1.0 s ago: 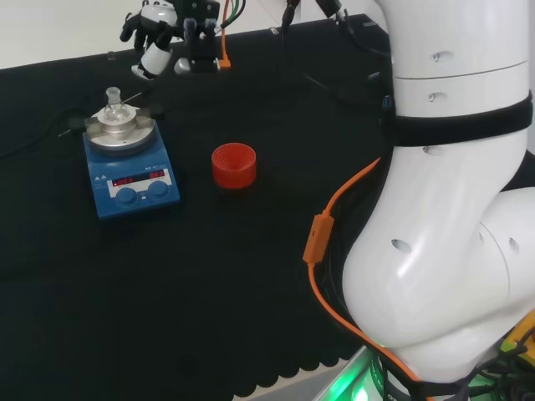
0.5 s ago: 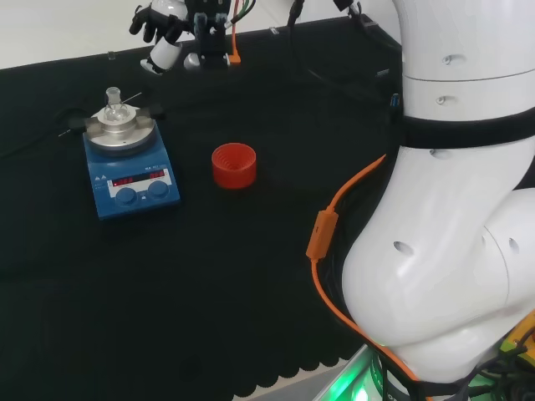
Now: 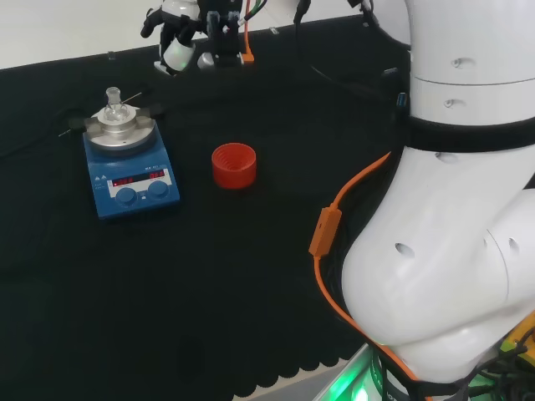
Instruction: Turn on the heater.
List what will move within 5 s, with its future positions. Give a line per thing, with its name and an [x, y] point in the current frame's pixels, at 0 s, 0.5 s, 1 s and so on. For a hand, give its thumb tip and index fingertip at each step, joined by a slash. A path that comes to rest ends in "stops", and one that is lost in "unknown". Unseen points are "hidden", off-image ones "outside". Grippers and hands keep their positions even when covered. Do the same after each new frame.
black and white robot hand: [173, 77]/[145, 36] [184, 91]/[153, 49] [187, 110]/[155, 69] [181, 127]/[149, 90] [178, 137]/[147, 104] [182, 139]/[149, 112] [189, 139]/[150, 119] [189, 146]/[146, 130] [185, 155]/[140, 142] [181, 163]/[133, 152] [179, 169]/[131, 161]

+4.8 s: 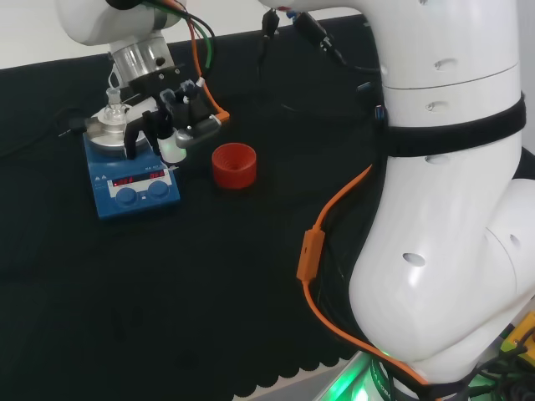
black and white robot hand: [180, 167]/[131, 158] [178, 171]/[130, 165] [178, 176]/[129, 172] [176, 181]/[125, 178] [174, 184]/[125, 182] [175, 186]/[126, 186] [176, 188]/[128, 190] [177, 189]/[128, 192] [176, 191]/[127, 194] stops

